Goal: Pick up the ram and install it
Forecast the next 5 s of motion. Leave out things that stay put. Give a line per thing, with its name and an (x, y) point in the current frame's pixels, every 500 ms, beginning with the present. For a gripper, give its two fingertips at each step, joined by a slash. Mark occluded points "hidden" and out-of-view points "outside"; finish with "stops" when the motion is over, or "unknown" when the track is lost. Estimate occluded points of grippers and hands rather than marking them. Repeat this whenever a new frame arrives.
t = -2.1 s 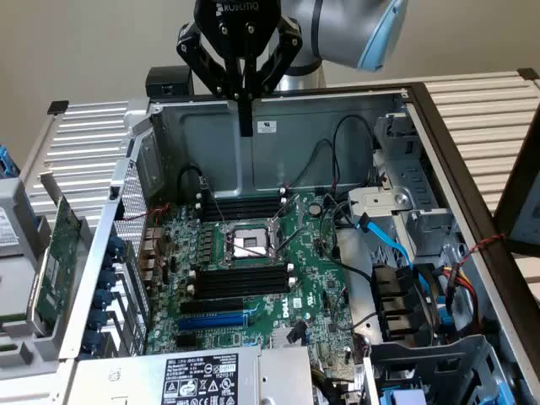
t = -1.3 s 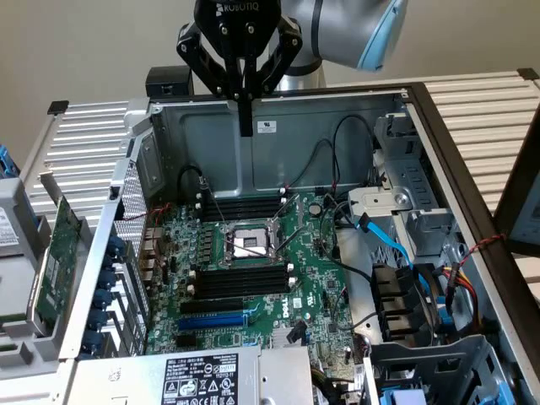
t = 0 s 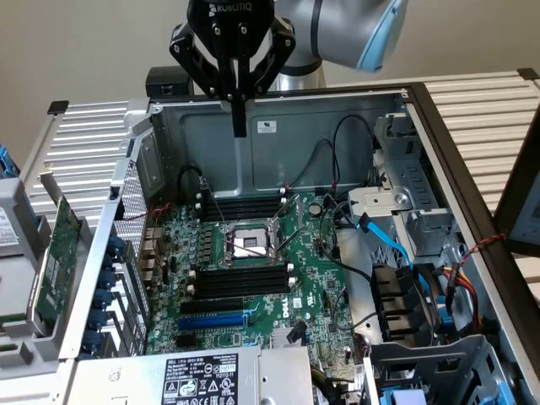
black Robotiq gripper: (237, 136)/(243, 136) (222, 138)/(228, 138) (207, 140)/(213, 139) (192, 141)/(198, 141) (177, 143)/(183, 143) (157, 145)/(164, 145) (138, 148)/(144, 147) (117, 150)/(124, 149) (96, 152)/(103, 152) (74, 155)/(81, 154) (57, 157)/(64, 156)

